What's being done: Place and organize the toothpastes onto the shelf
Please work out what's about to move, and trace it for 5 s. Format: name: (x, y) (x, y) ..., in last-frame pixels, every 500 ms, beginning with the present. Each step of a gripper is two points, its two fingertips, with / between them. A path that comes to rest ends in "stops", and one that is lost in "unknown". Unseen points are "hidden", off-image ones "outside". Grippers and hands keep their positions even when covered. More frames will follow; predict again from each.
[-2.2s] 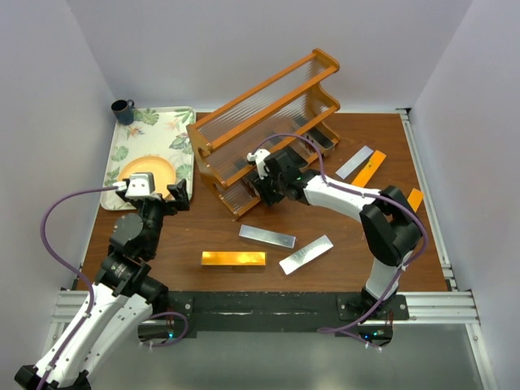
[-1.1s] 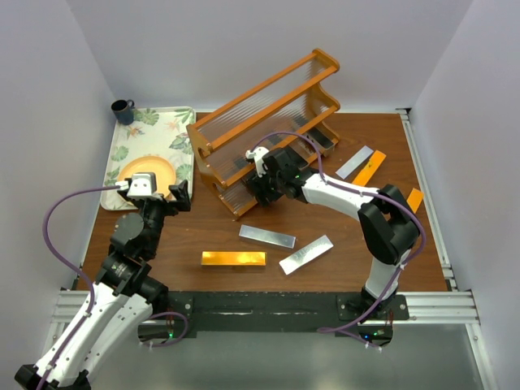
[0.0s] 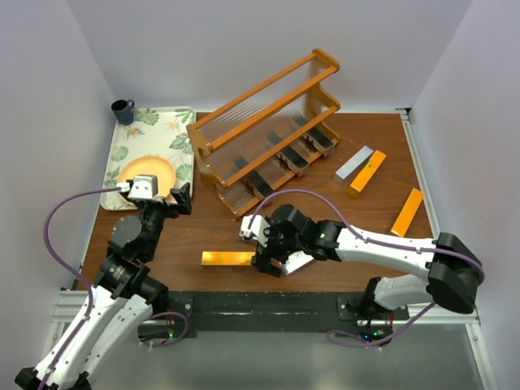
orange toothpaste box: (234, 258) (234, 258) (234, 258) (236, 259) (251, 236) (293, 164) (316, 118) (316, 110) stops
robot's right gripper: (259, 269)/(264, 241) (255, 272)/(259, 246) (256, 272)/(258, 255) (259, 269)/(261, 257) (273, 256)/(277, 244) (312, 193)/(323, 185) (327, 148)/(338, 144) (326, 139)/(336, 135) (324, 134)/(334, 129) (324, 131)/(334, 126) (320, 132)/(336, 123)

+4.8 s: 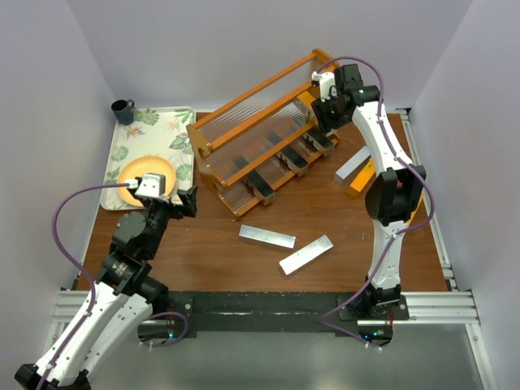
robot's right gripper: (322, 131)/(334, 125) (318, 132)/(339, 121) (323, 130)/(350, 122) (312, 142)/(338, 137) (308, 135)/(333, 131) (310, 135)/(335, 130) (313, 135)/(338, 129) (332, 144)/(361, 142) (350, 174)/(378, 185) (346, 178)/(369, 190) (355, 177)/(376, 190)

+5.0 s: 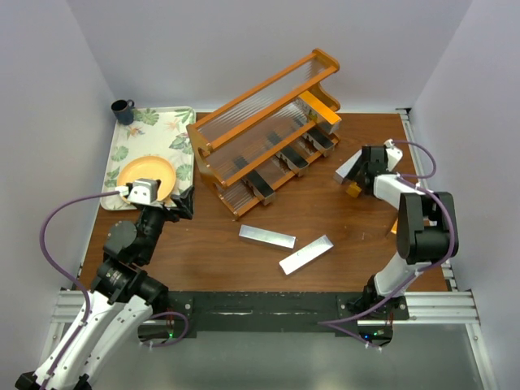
orange toothpaste box: (366, 173) (366, 173) (365, 172) (362, 180) (358, 208) (339, 214) (320, 210) stops
robot's left gripper: (160, 180)/(192, 185) (160, 180)/(192, 185) (161, 180)/(193, 186) (163, 180)/(194, 186) (164, 181)/(196, 188) (167, 181)/(197, 188) (168, 181)/(199, 189) (229, 186)/(249, 208) (279, 193)/(293, 218) (295, 197)/(306, 221) (298, 206)/(306, 223)
robot's right gripper: (356, 177)/(377, 190) (364, 160)/(383, 173) (363, 160)/(378, 170) (363, 170)/(373, 177) (351, 200)/(365, 208) (324, 208)/(345, 217) (295, 216)/(315, 221) (310, 198)/(335, 198) (338, 197)/(366, 201) (340, 201)/(369, 205) (338, 204)/(368, 207)

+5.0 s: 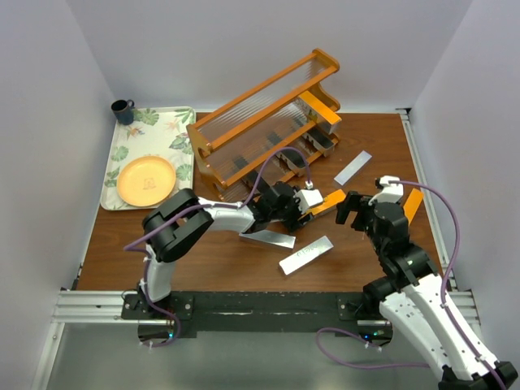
orange toothpaste box: (319, 207) (318, 206) (313, 198) (289, 223) (280, 234) (277, 236) (278, 235) (286, 230) (294, 205) (298, 164) (292, 142)
robot's left gripper: (298, 206)/(306, 222) (301, 207)/(306, 217) (287, 201)/(291, 213) (261, 220)/(262, 233) (257, 227)/(256, 241) (257, 228)/(255, 241) (257, 227)/(255, 241) (245, 188)/(253, 219) (210, 164)/(234, 187) (180, 157)/(211, 169) (176, 158)/(208, 169)
robot's right gripper: (338, 204)/(368, 207) (333, 207)/(362, 207) (321, 204)/(347, 192) (307, 231)/(322, 207) (296, 250)/(303, 223) (293, 256)/(297, 236) (294, 251)/(297, 236) (294, 241)/(300, 229) (300, 213)/(309, 204) (297, 172)/(309, 165) (297, 141)/(309, 136)

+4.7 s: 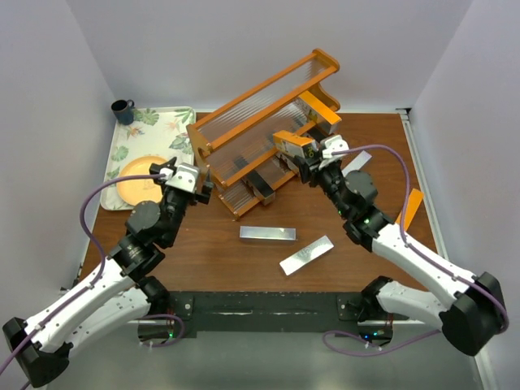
orange toothpaste box: (296, 146) (289, 138) (282, 130) (282, 132) stops
robot's left gripper: (176, 157)/(208, 168) (176, 159)/(208, 170) (176, 159)/(208, 170) (176, 159)/(208, 169) (177, 158)/(208, 169) (177, 158)/(209, 169) (178, 158)/(209, 169) (179, 158)/(210, 170) (163, 159)/(196, 168) (154, 161)/(189, 169) (155, 162)/(189, 170)
robot's right gripper: (296, 155)/(308, 149) (286, 133)/(298, 127) (283, 136)/(293, 130) (284, 141)/(294, 135) (285, 148)/(295, 142) (286, 149)/(299, 141) (287, 146)/(303, 137) (288, 149)/(312, 135) (342, 161)/(374, 163) (383, 201)/(410, 218) (390, 218)/(411, 238)

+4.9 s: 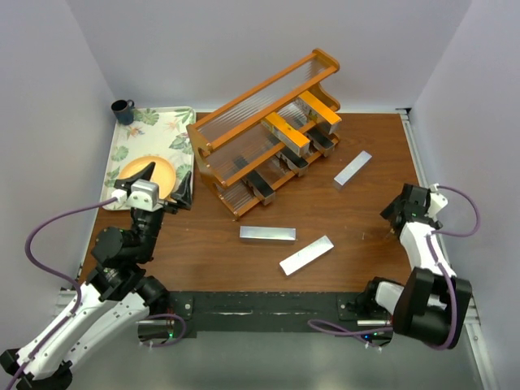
orange toothpaste box: (407, 213) (403, 208) (399, 204) (376, 165) (325, 156) (270, 156) (252, 154) (246, 155) stops
robot's right gripper: (392, 218)/(414, 238) (390, 222)/(402, 232) (386, 218)/(395, 225) (366, 185)/(377, 188) (329, 176)/(341, 175) (283, 183)/(293, 177) (263, 174)/(273, 168) (253, 173)/(266, 166) (251, 175)/(262, 167) (249, 175)/(262, 166) (247, 176)/(270, 159)

